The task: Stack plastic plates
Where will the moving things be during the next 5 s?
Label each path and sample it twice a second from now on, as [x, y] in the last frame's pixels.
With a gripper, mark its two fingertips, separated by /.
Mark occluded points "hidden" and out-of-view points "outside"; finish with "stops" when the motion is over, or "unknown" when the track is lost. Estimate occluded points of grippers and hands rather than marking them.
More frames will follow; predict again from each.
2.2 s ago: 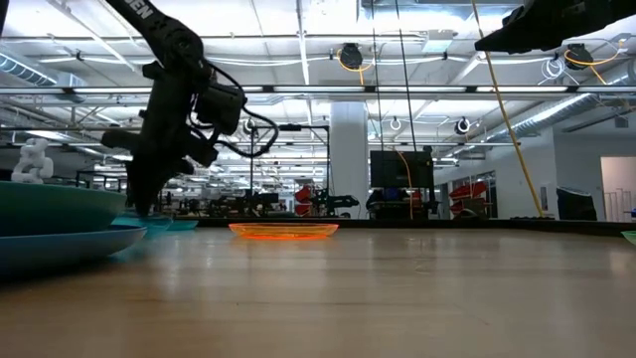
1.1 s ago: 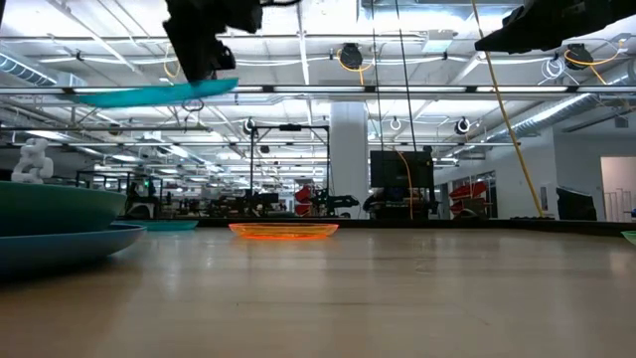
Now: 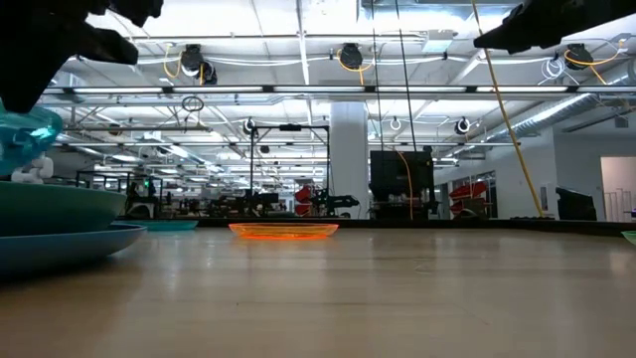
translucent teal plastic plate: [4, 138] [8, 185] hidden hidden hidden hidden hidden hidden hidden hidden hidden
robot's left gripper: [12, 110]/[11, 110] [32, 116]/[21, 115] [41, 118]/[14, 114] [162, 42]/[150, 40] [193, 23]/[183, 23] [203, 21]/[199, 20] [190, 41]/[188, 39] [178, 58]/[176, 57] stops
robot's right gripper: [474, 43]/[474, 43] [474, 41]/[473, 41] [472, 37]/[471, 37] [443, 36]/[443, 36] [409, 56]/[409, 56] [377, 93]/[378, 94] [336, 92]/[336, 93] [317, 130]/[318, 130] [332, 194]/[333, 195] [323, 214]/[338, 218] [320, 216]/[336, 220]

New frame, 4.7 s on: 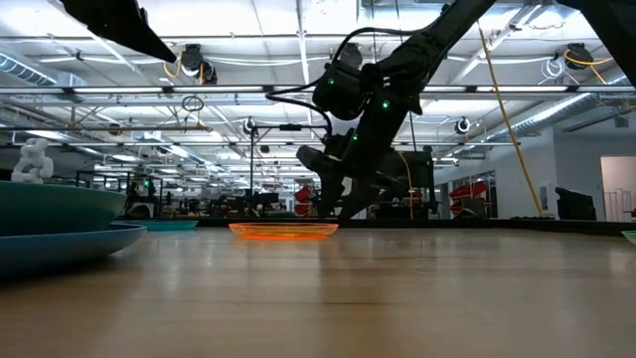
translucent orange plastic plate: [283, 231] [283, 231] [282, 231] [276, 231] [273, 230] [270, 229] [266, 228] [261, 199] [202, 115] [133, 65] [51, 99]
robot's right gripper: [322, 217]/[339, 222] [321, 221]/[337, 226] [318, 228]/[331, 232] [320, 228]/[324, 230] [320, 228]/[320, 228] [318, 228]/[318, 229] [311, 220]/[311, 220] [306, 190]/[306, 190] [254, 130]/[254, 130] [222, 98]/[222, 98] [125, 103]/[125, 103]

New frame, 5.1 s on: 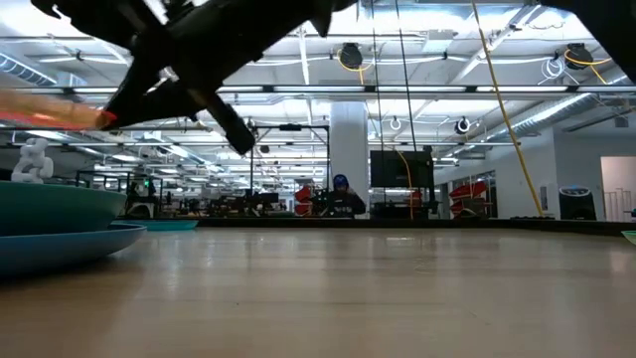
translucent orange plastic plate: [34, 109] [12, 159] [6, 169] [2, 180] [2, 180] [2, 180] hidden hidden hidden hidden hidden
robot's left gripper: [166, 58]/[161, 57] [163, 45]/[157, 43] [163, 45]/[157, 42] [163, 45]/[157, 42] [163, 45]/[157, 42] [163, 45]/[157, 42] [164, 45]/[158, 42] [164, 44]/[159, 39] [172, 51]/[172, 44] [195, 87]/[199, 83] [198, 135]/[203, 134]
robot's right gripper: [110, 113]/[110, 113] [81, 145]/[81, 145] [70, 149]/[76, 153] [61, 141]/[83, 157] [42, 122]/[65, 139] [53, 161]/[77, 173] [56, 152]/[80, 163] [258, 154]/[261, 150] [348, 173]/[344, 170] [395, 179]/[393, 177] [381, 99]/[381, 98]

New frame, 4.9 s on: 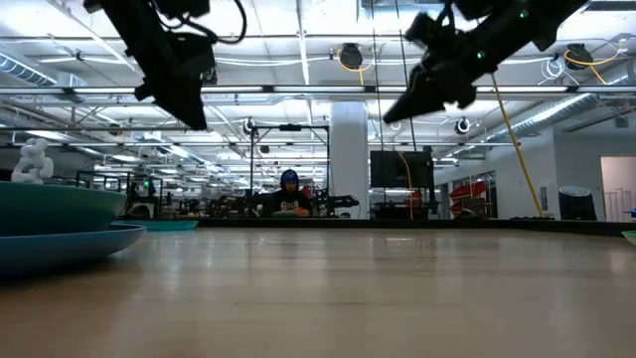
translucent teal plastic plate: [156, 225] [156, 225] [156, 225] [156, 225] [156, 225] [156, 225] [156, 225] [156, 225] [156, 225] [162, 226] [182, 227]
robot's left gripper: [201, 128]/[207, 127] [178, 156]/[184, 156] [153, 177]/[158, 178] [143, 186]/[149, 187] [138, 206]/[144, 208] [141, 206]/[151, 209] [146, 207]/[156, 209] [145, 216]/[155, 219] [145, 216]/[156, 218] [144, 226]/[155, 228] [175, 226]/[186, 226]
robot's right gripper: [386, 119]/[385, 118] [380, 82]/[381, 82] [395, 118]/[395, 118] [397, 117]/[398, 116] [398, 110]/[398, 109] stops

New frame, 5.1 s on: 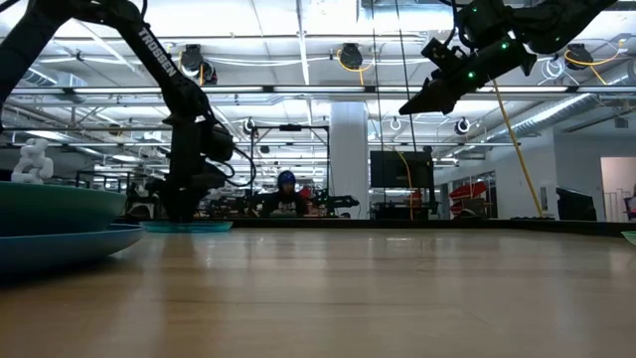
translucent teal plastic plate: [187, 227] [187, 227] [199, 226] [206, 217] [222, 189] [192, 147] [91, 92] [36, 84] [16, 94] [14, 102] [18, 102]
robot's left gripper: [177, 226]/[187, 226] [177, 226]/[182, 226] [176, 225]/[177, 225] [184, 206]/[184, 206] [198, 177]/[198, 177] [203, 145]/[203, 145] [126, 107]/[126, 107] [41, 81]/[41, 81] [10, 81]/[10, 81] [15, 85]/[15, 85] [28, 86]/[28, 86]

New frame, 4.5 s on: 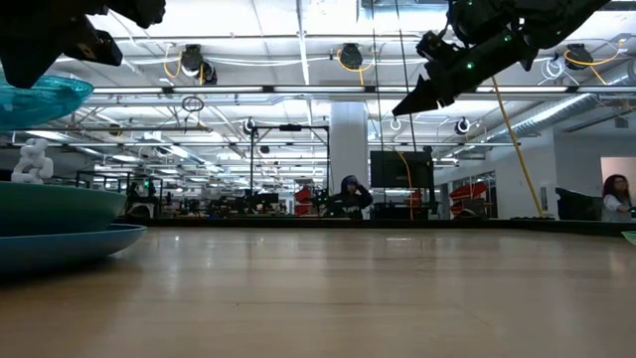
translucent teal plastic plate: [14, 102] [18, 102] [22, 101] [16, 115] [0, 146] hidden hidden hidden hidden hidden hidden
robot's left gripper: [15, 85]/[15, 85] [28, 86]/[28, 86] [30, 87]/[30, 87] [16, 103]/[16, 103] outside outside outside outside [33, 109]/[16, 94] outside outside

